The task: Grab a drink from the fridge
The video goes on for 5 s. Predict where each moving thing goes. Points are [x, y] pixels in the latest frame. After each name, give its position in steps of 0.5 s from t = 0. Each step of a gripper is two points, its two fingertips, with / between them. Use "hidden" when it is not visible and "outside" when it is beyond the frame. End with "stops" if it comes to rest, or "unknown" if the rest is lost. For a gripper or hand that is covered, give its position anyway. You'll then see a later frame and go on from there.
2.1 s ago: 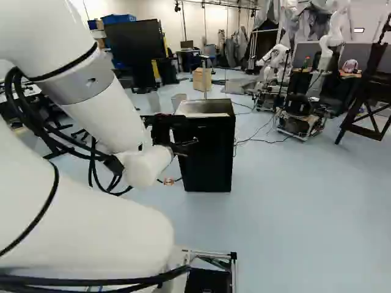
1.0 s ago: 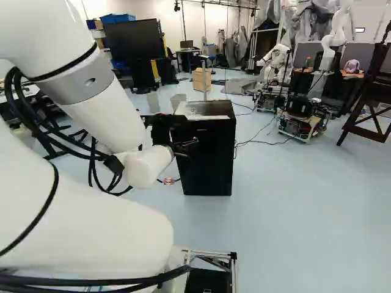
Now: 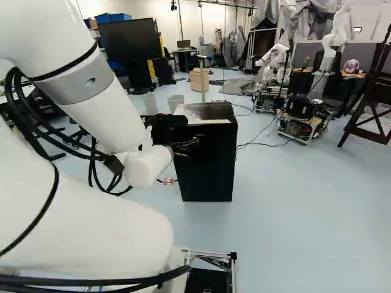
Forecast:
black mini fridge door: [205, 162] [209, 164] [215, 165] [219, 166] stops
robot's right gripper: [169, 138]/[196, 139] [169, 138]/[196, 139] [169, 138]/[196, 139] [169, 138]/[196, 139] [166, 138]/[193, 139] [162, 134]/[189, 136] [162, 130]/[189, 134] [163, 131]/[189, 138] [163, 136]/[187, 143] stops

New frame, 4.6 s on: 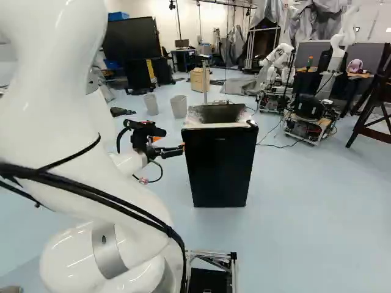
robot's right gripper: [163, 137]/[186, 145] [164, 138]/[185, 145] [163, 136]/[182, 144] [165, 132]/[182, 142] [170, 130]/[185, 142] [172, 135]/[186, 147] [174, 138]/[187, 149] [175, 137]/[187, 148] [177, 136]/[189, 148] stops

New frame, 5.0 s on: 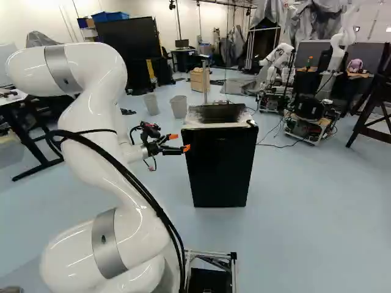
black mini fridge door: [220, 167] [220, 167] [220, 167] [220, 167] [220, 167] [220, 169] [221, 173] stops
robot's right gripper: [180, 137]/[192, 146] [181, 137]/[193, 146] [181, 135]/[193, 145] [182, 134]/[194, 144] [184, 134]/[195, 144] [186, 136]/[198, 146] [187, 138]/[199, 148] [186, 140]/[199, 149] [187, 142]/[200, 151] [190, 143]/[202, 152] [193, 145]/[205, 155]

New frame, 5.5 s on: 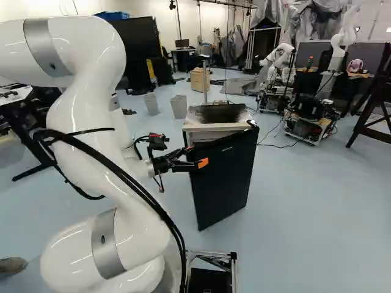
black mini fridge door: [222, 177] [224, 179] [225, 181] [228, 183] [230, 185] [233, 187] [236, 188] [239, 189] [241, 190] [245, 191] [250, 192]
robot's right gripper: [197, 150]/[210, 161] [201, 155]/[213, 167] [204, 157]/[215, 170] [207, 160]/[216, 175] [213, 163]/[218, 181] [219, 166]/[220, 187] [227, 170]/[222, 194] [234, 171]/[226, 196] [241, 171]/[231, 197] [249, 171]/[236, 197] [257, 172]/[242, 197]

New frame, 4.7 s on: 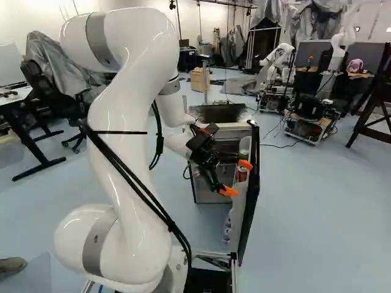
black mini fridge door: [246, 192] [252, 193] [257, 193] [263, 193] [268, 193] [271, 193] stops
robot's right gripper: [252, 171]/[238, 197] [260, 172]/[244, 197] [267, 173]/[250, 197] [275, 171]/[256, 195] [282, 168]/[262, 191] [285, 168]/[265, 190] [278, 167]/[263, 192] [268, 157]/[266, 183] [253, 150]/[262, 171] [241, 143]/[257, 160] [229, 136]/[249, 147]

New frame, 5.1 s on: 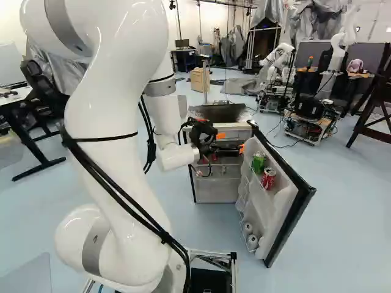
robot's right gripper: [227, 136]/[247, 146] [213, 141]/[235, 147] [201, 147]/[223, 149] [195, 152]/[218, 153] [199, 156]/[221, 158] [202, 159]/[222, 161] [204, 160]/[224, 162] [204, 163]/[223, 164] [203, 165]/[222, 166] [202, 164]/[221, 164] [202, 163]/[221, 162]

